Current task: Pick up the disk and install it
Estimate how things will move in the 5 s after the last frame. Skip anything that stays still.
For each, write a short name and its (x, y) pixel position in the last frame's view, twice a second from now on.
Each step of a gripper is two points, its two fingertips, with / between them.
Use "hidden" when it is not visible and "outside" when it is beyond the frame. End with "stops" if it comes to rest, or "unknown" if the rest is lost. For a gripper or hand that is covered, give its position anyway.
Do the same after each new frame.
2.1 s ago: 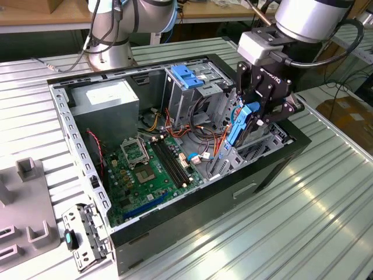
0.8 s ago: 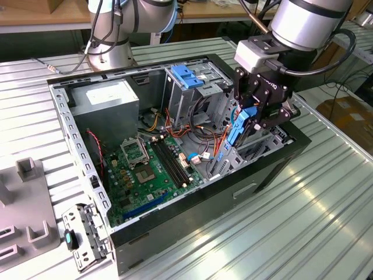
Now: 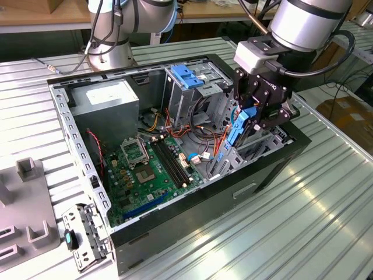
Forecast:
hard disk in blue caddy: (252, 129) (249, 135) (247, 140) (244, 145) (242, 150) stops
gripper: (241, 123)/(250, 132) (240, 124)/(249, 134) (239, 123)/(250, 135) (239, 123)/(250, 135) (242, 126)/(247, 132) (244, 129)/(244, 129) (244, 129)/(244, 129) (244, 129)/(244, 129) (244, 129)/(245, 129) (246, 128)/(246, 129) (247, 128)/(248, 128)

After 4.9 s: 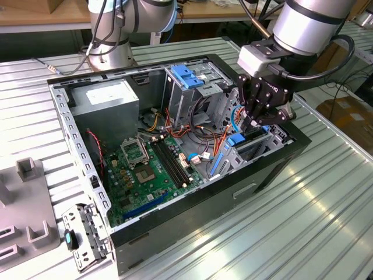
gripper: (247, 128)/(247, 128) (249, 127)/(249, 127) (256, 124)/(256, 125) (258, 124)/(258, 124) (262, 122)/(262, 122) (264, 121)/(264, 121) (266, 119)/(266, 119) (267, 116)/(267, 116) (268, 114)/(268, 114) stops

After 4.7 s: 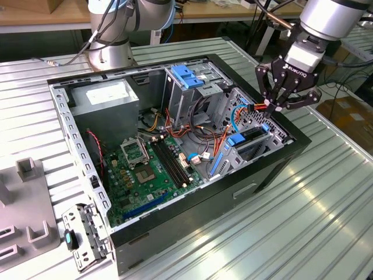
gripper: (268, 114)/(268, 114) (269, 111)/(270, 111) (269, 107)/(269, 107) (266, 104)/(272, 107) (265, 102)/(274, 107) stops

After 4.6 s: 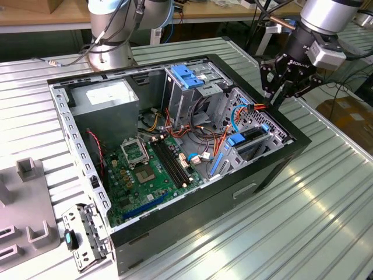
gripper: (267, 103)/(276, 105) (266, 102)/(275, 104) (264, 102)/(273, 103) (265, 102)/(274, 103) (267, 102)/(272, 103) (269, 101)/(272, 101) (270, 100)/(272, 101) (269, 100)/(272, 101) (267, 101)/(270, 102) stops

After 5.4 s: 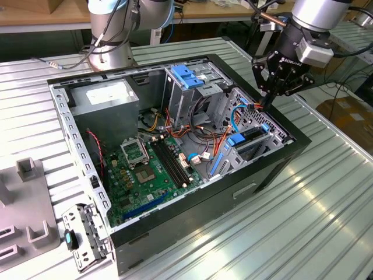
gripper: (264, 103)/(266, 104) (263, 103)/(266, 104) (262, 104)/(265, 105) (259, 105)/(262, 106) (259, 105)/(262, 106) (258, 106)/(261, 107) (259, 106)/(262, 107) (260, 105)/(263, 106) (260, 106)/(263, 107) (260, 106)/(262, 108) (257, 107)/(260, 109)

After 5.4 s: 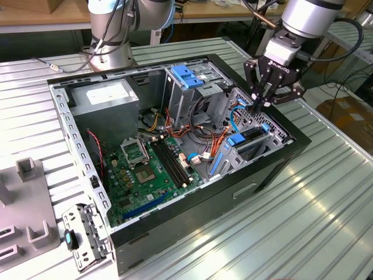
multicolored SATA power cable: (248, 108) (247, 109) (247, 111) (247, 113) (246, 113) (245, 114) stops
gripper: (256, 108)/(258, 110) (255, 109)/(258, 111) (258, 113)/(261, 115) (258, 115)/(261, 117) (257, 116)/(260, 118) (257, 116)/(259, 118) (259, 119)/(261, 121) (257, 120)/(259, 122) stops

